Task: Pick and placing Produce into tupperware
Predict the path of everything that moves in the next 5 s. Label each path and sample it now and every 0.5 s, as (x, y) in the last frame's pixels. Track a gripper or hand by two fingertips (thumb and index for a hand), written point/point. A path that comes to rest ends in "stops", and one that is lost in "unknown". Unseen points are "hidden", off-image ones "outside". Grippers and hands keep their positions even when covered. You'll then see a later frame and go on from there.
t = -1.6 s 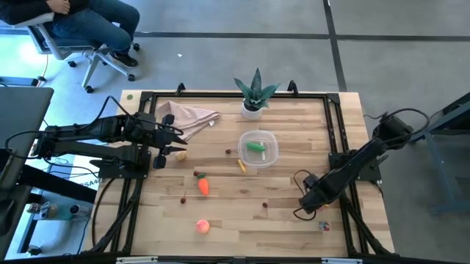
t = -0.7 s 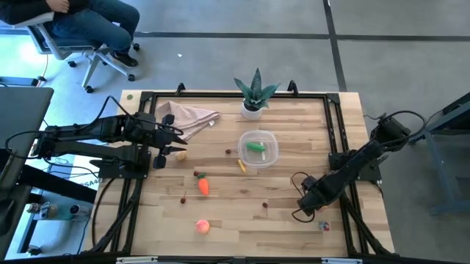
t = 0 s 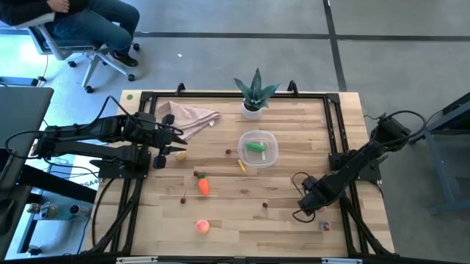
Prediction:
robot's right gripper: (316, 201)/(319, 200) (307, 193)/(310, 191) (312, 196)/(314, 193) (313, 196)/(316, 194) (313, 197)/(316, 195) (312, 197)/(315, 195) (311, 198)/(314, 196) (312, 200)/(315, 198) (311, 199)/(314, 197) (312, 198)/(313, 197) (291, 185)/(292, 184)

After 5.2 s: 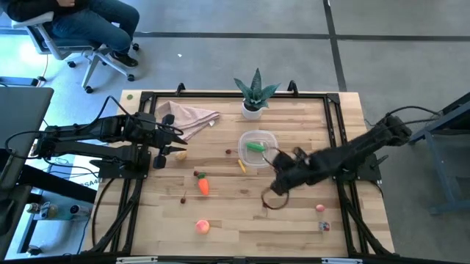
robot's right gripper: (275, 169)/(275, 168) (258, 143)/(258, 141) (257, 146)/(258, 145) (256, 147)/(257, 145) (256, 147)/(257, 145) (255, 146)/(257, 142) (272, 150)/(275, 145) (312, 178)/(317, 176) (324, 202)/(330, 201) (316, 215)/(322, 214) (314, 202)/(319, 201)

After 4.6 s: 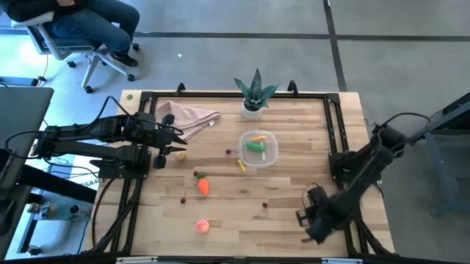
robot's right gripper: (312, 213)/(318, 212) (318, 206)/(324, 204) (319, 208)/(324, 207) (315, 206)/(321, 205) (315, 209)/(325, 207) (314, 211)/(324, 209) (314, 210)/(323, 209) (315, 210)/(321, 208) (314, 209)/(320, 208) (295, 204)/(300, 202) (263, 161)/(268, 157)

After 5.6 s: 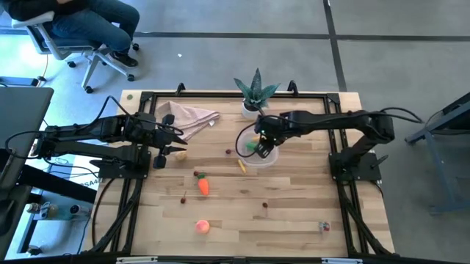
robot's right gripper: (263, 146)/(266, 142) (263, 153)/(266, 149) (265, 154)/(269, 150) (264, 153)/(268, 148) (271, 156)/(276, 151) (301, 173)/(309, 169) (321, 215)/(329, 212) (322, 227)/(331, 223) stops

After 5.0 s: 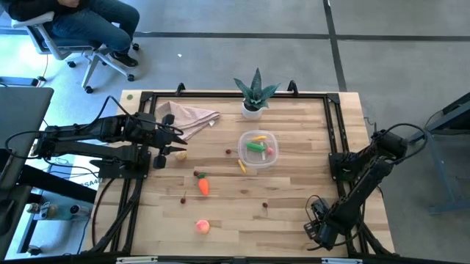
robot's right gripper: (321, 230)/(331, 226) (323, 231)/(332, 227) (324, 231)/(332, 228) (324, 230)/(332, 228) (323, 230)/(330, 227) (317, 226)/(324, 223) (296, 208)/(301, 204) (277, 188)/(281, 183) (262, 174)/(266, 168) (265, 150)/(269, 145) (265, 146)/(269, 142)

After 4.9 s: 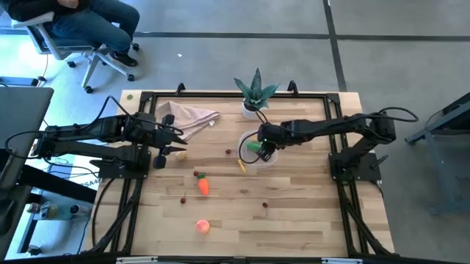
human hand: (76, 0)/(78, 3) (76, 0)/(78, 3) (76, 0)/(77, 3) (76, 0)/(77, 3) (76, 0)/(77, 3) (76, 0)/(77, 3) (72, 0)/(73, 2) (67, 0)/(68, 1) (67, 5)/(69, 9) (67, 10)/(70, 16) (68, 14)/(70, 22)
robot's right gripper: (264, 146)/(269, 142) (264, 144)/(268, 140) (263, 145)/(267, 141) (262, 146)/(268, 140) (260, 147)/(265, 141) (267, 171)/(273, 165) (263, 204)/(270, 199) (263, 203)/(270, 198) (260, 210)/(267, 205) (263, 206)/(269, 202) (266, 203)/(271, 200)

